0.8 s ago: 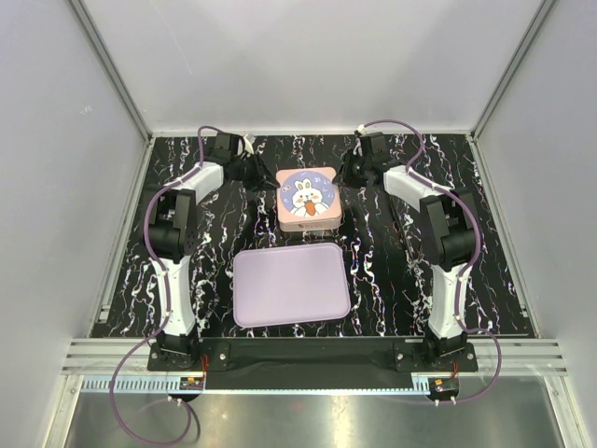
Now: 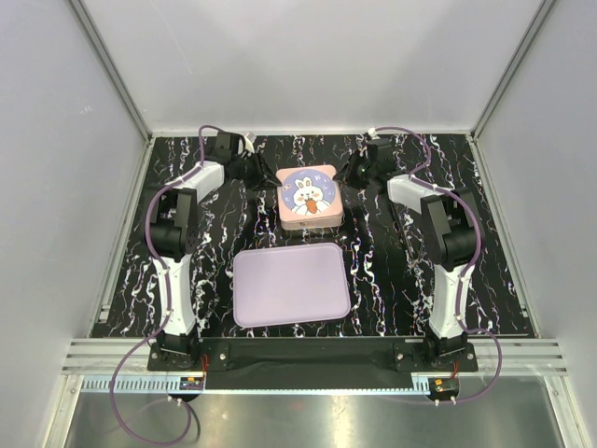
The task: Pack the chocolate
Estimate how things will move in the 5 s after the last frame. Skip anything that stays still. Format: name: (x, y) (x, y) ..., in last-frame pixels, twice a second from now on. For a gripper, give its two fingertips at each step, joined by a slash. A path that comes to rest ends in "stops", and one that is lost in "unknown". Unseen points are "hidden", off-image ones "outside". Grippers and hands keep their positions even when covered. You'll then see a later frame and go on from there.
pink square bunny tin: (310, 197) (313, 197) (314, 196) (312, 192) (309, 190) (305, 191) (302, 191) (302, 193) (300, 191) stops
robot's left gripper: (277, 186)/(281, 184) (282, 185)/(284, 183) (283, 184)/(286, 182) (281, 179)/(286, 175) (278, 180)/(284, 175) (270, 181)/(279, 174) (265, 168)/(273, 163) (278, 166)/(285, 162) (275, 165)/(283, 161) (256, 150)/(268, 146) (266, 152)/(278, 152)

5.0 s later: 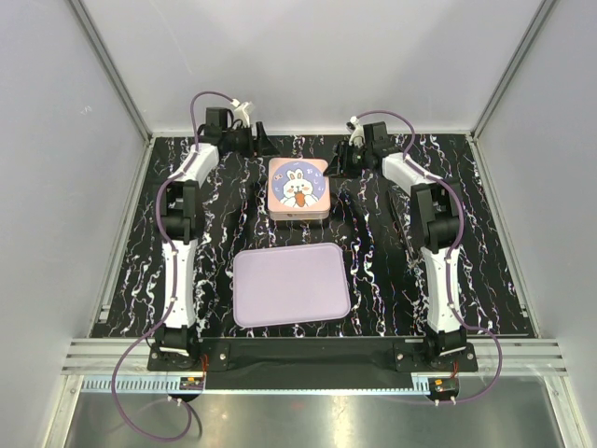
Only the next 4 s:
robot's left gripper: (266, 152)/(278, 152) (259, 157)/(272, 158) (260, 140)/(274, 143) (274, 161)/(277, 161) (269, 160)/(273, 160) (279, 173)/(282, 173) (278, 180)/(281, 179) (269, 163)/(278, 160) (248, 198)/(271, 207)
robot's right gripper: (325, 175)/(332, 176) (325, 174)/(330, 175) (324, 173)/(329, 175) (324, 172)/(328, 174) (323, 172)/(330, 174) (330, 172)/(335, 174) (314, 199)/(314, 199) (325, 173)/(333, 177) (366, 199)/(391, 202)

